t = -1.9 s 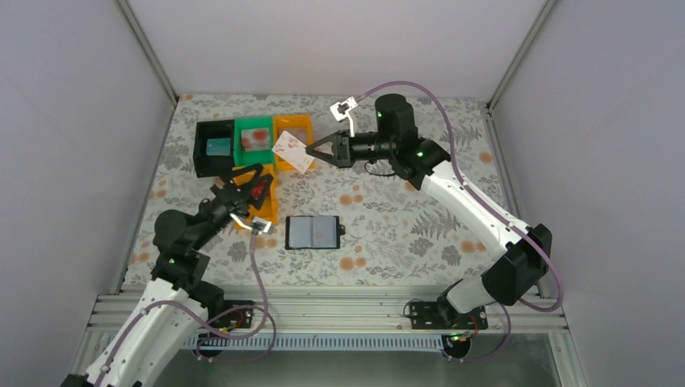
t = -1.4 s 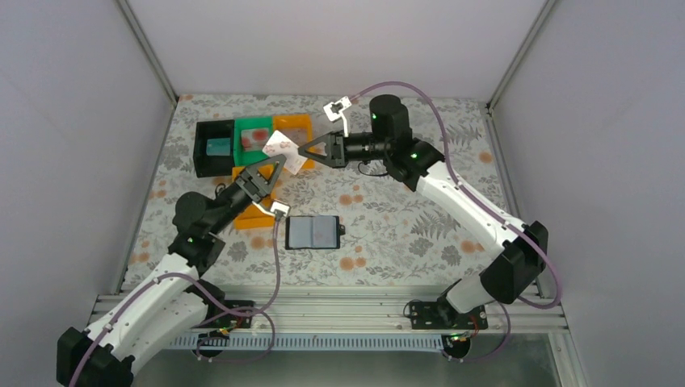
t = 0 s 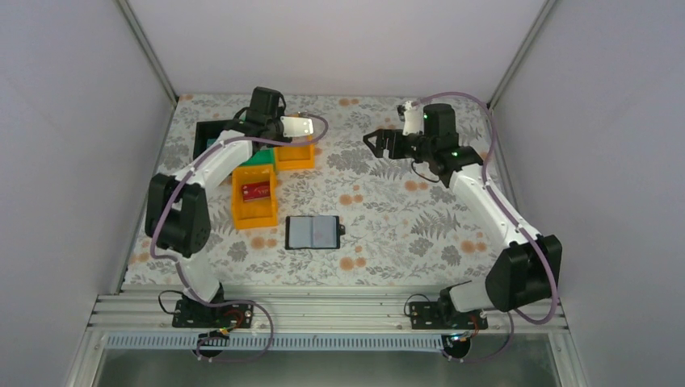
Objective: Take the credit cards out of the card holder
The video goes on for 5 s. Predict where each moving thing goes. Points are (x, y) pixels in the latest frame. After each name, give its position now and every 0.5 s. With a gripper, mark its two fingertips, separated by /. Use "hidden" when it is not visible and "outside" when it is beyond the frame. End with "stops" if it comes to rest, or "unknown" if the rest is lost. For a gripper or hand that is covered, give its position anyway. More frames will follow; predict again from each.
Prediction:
black card holder with blue sleeves: (314, 232) (314, 232) (314, 232) (314, 232) (314, 232) (314, 232) (314, 232) (314, 232) (315, 232) (316, 232) (333, 228)
robot's left gripper: (288, 123)/(288, 123) (294, 123)/(294, 123) (289, 125)/(289, 125) (291, 114)/(293, 131) (297, 82)/(305, 114) (279, 147)/(293, 173) (296, 215)/(305, 237) (299, 224)/(306, 245) (310, 214)/(316, 236) (299, 217)/(306, 237) (303, 222)/(308, 242)
robot's right gripper: (366, 137)/(391, 136) (370, 137)/(396, 138) (373, 137)/(400, 138) (373, 137)/(400, 139) (374, 142)/(397, 143) (336, 208)/(362, 204) (328, 223)/(349, 220) (348, 219)/(351, 219) (365, 200)/(380, 199) (331, 225)/(348, 220) (362, 217)/(363, 216)

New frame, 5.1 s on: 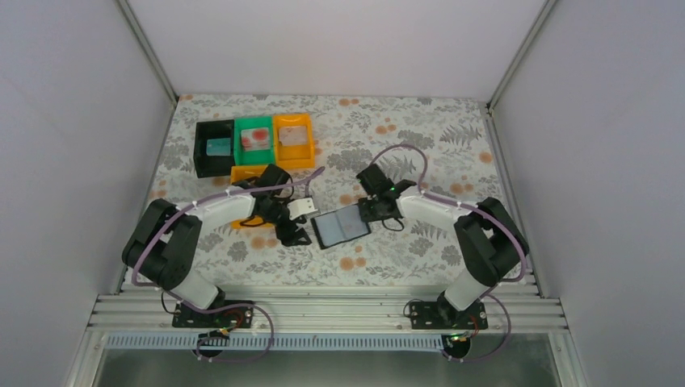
black card holder with blue sleeves: (341, 226) (345, 224) (348, 222) (349, 219) (348, 216) (348, 212) (348, 167) (340, 155) (331, 161) (328, 167) (331, 171)
robot's left gripper: (305, 222)/(310, 242) (316, 226)/(319, 239) (318, 224)/(322, 235) (321, 222)/(324, 233) (322, 222)/(325, 233) (316, 216)/(320, 228) (300, 135)/(312, 164) (320, 143)/(333, 164) (329, 167)/(329, 168) (319, 180)/(319, 180) (315, 179)/(315, 180)
robot's right gripper: (370, 211)/(370, 211) (369, 190)/(385, 188) (355, 211)/(370, 211) (357, 214)/(368, 214) (351, 212)/(357, 212) (353, 208)/(354, 208) (363, 161)/(364, 161) (358, 148)/(359, 147) (347, 156)/(358, 149) (361, 161)/(377, 144) (347, 198)/(353, 174)

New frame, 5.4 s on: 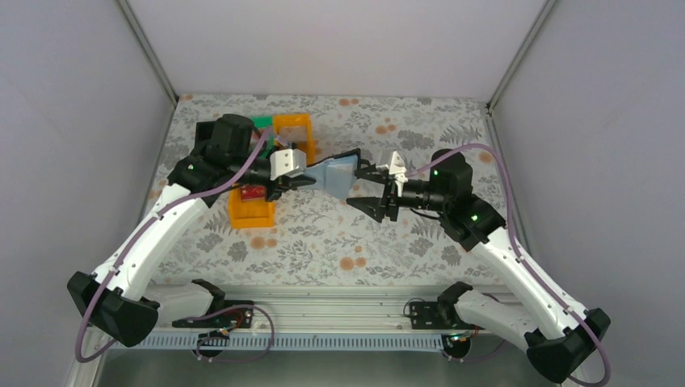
black card holder with blue sleeves: (333, 174) (332, 168) (332, 164) (328, 170) (326, 183) (328, 183) (342, 154) (322, 157) (314, 158) (307, 154) (308, 158)
second white floral card: (338, 177) (340, 170) (342, 162) (341, 169) (340, 182) (342, 182) (352, 158) (333, 161) (325, 163) stops
robot's left gripper: (314, 178)/(314, 178) (317, 169)/(317, 170) (319, 168)/(319, 169) (317, 179)/(317, 180) (315, 188)/(315, 189) (315, 188)/(315, 190) (290, 140)/(303, 160) (314, 167)/(316, 177) (314, 167)/(315, 173) (310, 160)/(311, 163) (309, 168)/(309, 168)
robot's right gripper: (347, 198)/(355, 172) (339, 202)/(342, 180) (320, 206)/(325, 181) (349, 161)/(373, 127) (341, 181)/(344, 159) (342, 184)/(342, 179) (352, 150)/(356, 148) (330, 154)/(333, 151) (325, 164)/(327, 159) (319, 154)/(321, 150) (318, 162)/(321, 156)

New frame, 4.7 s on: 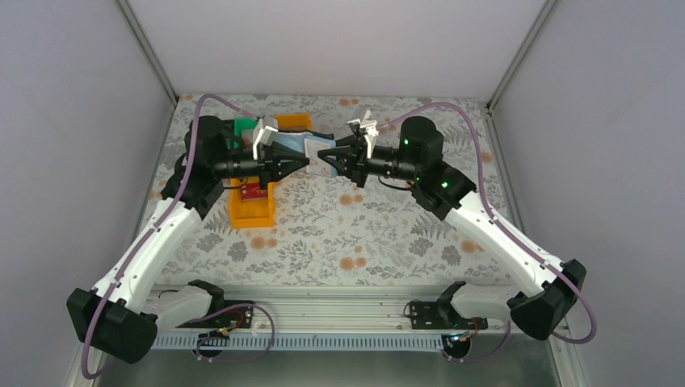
black card holder with blue sleeves: (305, 152) (309, 161) (314, 170) (319, 175) (320, 178) (319, 178) (318, 178) (318, 182) (320, 182) (321, 182) (342, 190)
second white floral card: (319, 157) (321, 167) (323, 177) (327, 181) (328, 182) (327, 185) (325, 184) (323, 186) (322, 187) (320, 186) (291, 174)
robot's left gripper: (309, 159)/(309, 159) (311, 176)/(311, 176) (309, 181)/(309, 181) (307, 183)/(307, 183) (313, 176)/(313, 188) (316, 180)/(316, 180) (312, 178)/(312, 178) (310, 182)/(310, 182) (309, 183)/(309, 183) (313, 184)/(313, 184) (279, 170)/(279, 170)
robot's right gripper: (317, 152)/(320, 148) (317, 177)/(319, 167) (333, 182)/(333, 178) (340, 182)/(341, 178) (338, 185)/(338, 182) (337, 186)/(337, 183) (338, 185)/(338, 183) (340, 187)/(340, 185) (341, 187)/(341, 185) (340, 189)/(340, 187) (366, 175)/(368, 174)

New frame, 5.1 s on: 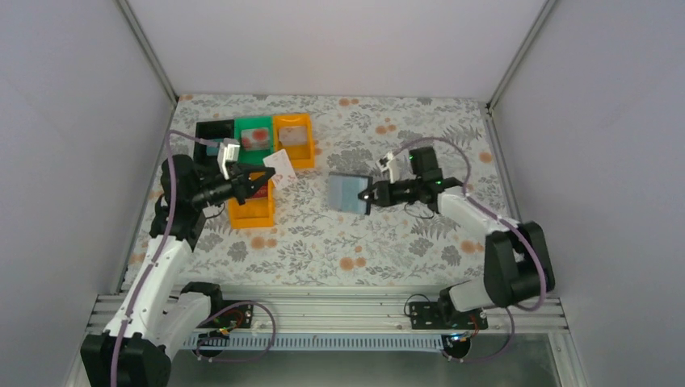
black card holder with blue sleeves: (350, 193) (348, 209) (349, 216) stops
second white floral card: (280, 169) (280, 164) (280, 161) (288, 165) (293, 163) (305, 161) (301, 165) (295, 168) (292, 166) hidden (293, 137)
robot's left gripper: (273, 168)/(273, 168) (270, 164)/(270, 164) (271, 160)/(271, 160) (278, 166)/(278, 166) (275, 155)/(283, 169) (276, 138)/(276, 160) (293, 162)/(285, 171) (292, 166)/(292, 166) (296, 151)/(296, 151) (295, 121)/(295, 121) (291, 124)/(291, 124)
robot's right gripper: (359, 196)/(360, 195) (355, 211)/(366, 213) (321, 162)/(337, 140) (291, 166)/(293, 155) (296, 159)/(296, 159) (307, 161)/(307, 161) (304, 163)/(304, 163) (298, 165)/(298, 164) (349, 133)/(369, 129) (377, 135)/(400, 135) (386, 135)/(409, 137)

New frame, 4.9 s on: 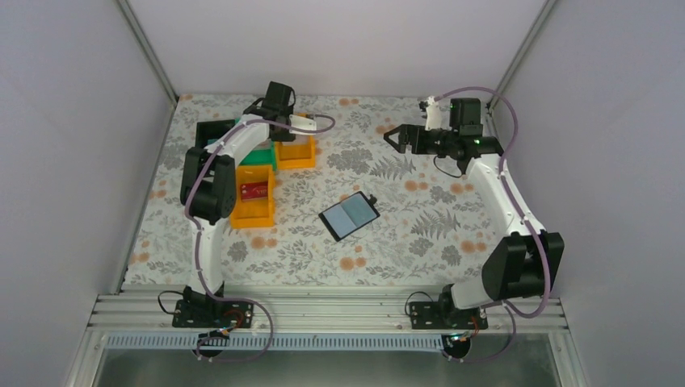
black card holder with blue sleeves: (349, 216) (349, 216) (349, 216) (349, 216) (349, 216) (349, 216) (349, 216) (349, 216) (349, 215) (352, 211) (362, 207)
robot's left gripper: (292, 125)/(292, 125) (291, 112)/(292, 132) (294, 109)/(297, 133) (304, 133)/(304, 138) (296, 149)/(297, 153) (299, 139)/(299, 143) (303, 116)/(308, 129) (312, 212)/(316, 230) (318, 224)/(323, 237) (321, 215)/(325, 229) (319, 212)/(323, 226)
robot's right gripper: (386, 135)/(409, 137) (385, 137)/(406, 139) (385, 142)/(407, 144) (386, 143)/(408, 145) (387, 144)/(409, 146) (387, 143)/(409, 145) (371, 184)/(393, 183) (352, 210)/(372, 206) (354, 210)/(366, 208) (341, 210)/(349, 209) (347, 209)/(356, 209)

